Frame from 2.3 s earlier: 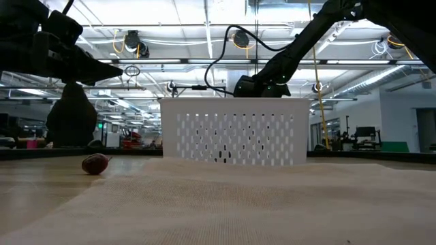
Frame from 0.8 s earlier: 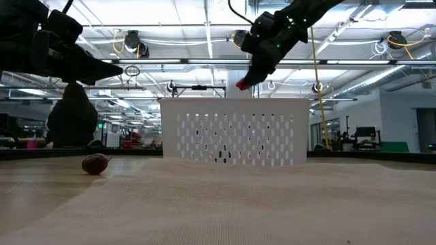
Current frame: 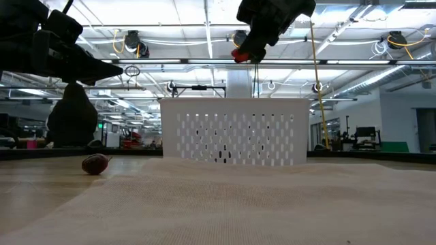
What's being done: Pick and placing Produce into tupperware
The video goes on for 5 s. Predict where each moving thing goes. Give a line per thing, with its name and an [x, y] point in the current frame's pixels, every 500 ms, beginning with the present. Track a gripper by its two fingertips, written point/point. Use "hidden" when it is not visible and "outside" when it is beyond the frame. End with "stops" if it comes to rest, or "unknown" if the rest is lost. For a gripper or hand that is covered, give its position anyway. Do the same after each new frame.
red strawberry: [240, 55] [247, 71] [255, 69] [264, 72] [256, 62] [247, 78] [251, 100] [255, 122] [253, 133] [252, 144] [251, 153]
white perforated plastic basket: [235, 131] [235, 131] [235, 131] [235, 131] [235, 131] [235, 131] [235, 131] [235, 131] [238, 132] [241, 132] [244, 133]
robot's right gripper: [240, 54]/[238, 61] [247, 74]/[245, 80] [254, 65]/[253, 72] [262, 72]/[261, 78] [252, 60]/[250, 68] [246, 78]/[243, 85] [249, 117]/[245, 122] [255, 128]/[249, 130] [255, 144]/[250, 144] [254, 144]/[248, 145] [250, 138]/[243, 139]

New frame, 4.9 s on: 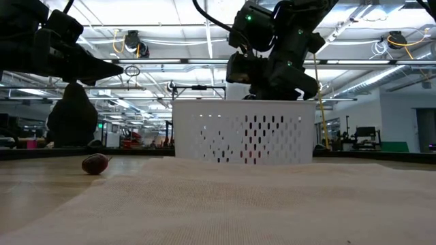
robot's left gripper: [122, 71]/[122, 71] [122, 71]/[122, 71] [122, 71]/[122, 71] [121, 79]/[121, 78] stops
robot's right gripper: [254, 143]/[246, 144] [239, 114]/[234, 113] [220, 71]/[219, 71] [206, 70]/[206, 70] [205, 79]/[205, 79] [209, 74]/[209, 74] [207, 102]/[207, 102] [193, 107]/[193, 107] [190, 122]/[190, 122] [192, 127]/[192, 127] [196, 89]/[196, 89]

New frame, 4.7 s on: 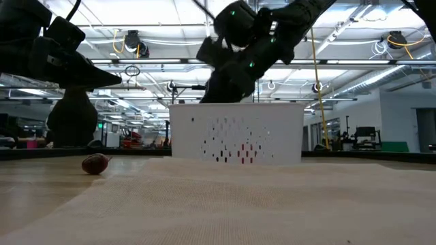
robot's right gripper: [191, 119]/[191, 119] [201, 106]/[201, 106] [205, 114]/[205, 114] [208, 119]/[208, 119] [207, 118]/[207, 118] [206, 118]/[206, 118] [213, 74]/[213, 74] outside [312, 33]/[312, 33] [321, 59]/[321, 59] [324, 70]/[324, 70]

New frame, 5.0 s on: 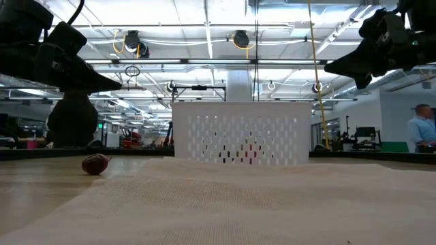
robot's left gripper: [120, 87]/[120, 87] [119, 92]/[119, 92] [116, 94]/[116, 94] [99, 79]/[99, 79] [82, 54]/[81, 53] [77, 19]/[76, 18] outside outside outside outside outside
robot's right gripper: [324, 70]/[324, 70] [324, 70]/[324, 70] [326, 64]/[326, 64] [326, 64]/[326, 64] [326, 65]/[326, 65] [326, 65]/[326, 65] [327, 68]/[327, 68] [328, 71]/[328, 71] [328, 73]/[328, 73] [330, 77]/[330, 77] [330, 77]/[330, 77]

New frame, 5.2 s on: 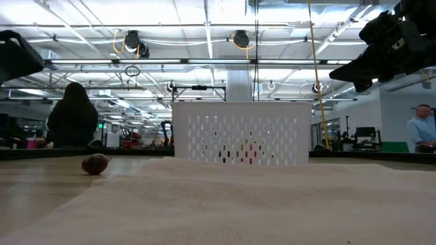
purple grape bunch: hidden hidden hidden hidden hidden hidden [32, 54] [101, 23] [112, 18] [118, 21] [122, 31]
robot's left gripper: outside outside outside outside outside outside [55, 84]/outside [132, 36]/[109, 14] [128, 38]/[110, 25] [135, 32]/[125, 23] [138, 48]/[129, 41]

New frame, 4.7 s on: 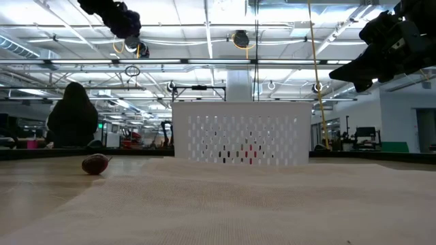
purple grape bunch: [123, 23] [120, 37] [122, 50] [125, 61] [132, 61] [169, 52] [199, 55] [222, 67] [230, 101] [228, 115] [230, 128]
robot's left gripper: [139, 35]/[130, 27] [136, 50]/[127, 43] [136, 48]/[127, 40] [140, 67]/[131, 59] [142, 65]/[134, 56] [178, 59]/[172, 49] [218, 51]/[213, 39] [232, 80]/[230, 72] [235, 110]/[233, 107] [228, 121]/[229, 117] [235, 136]/[235, 135]

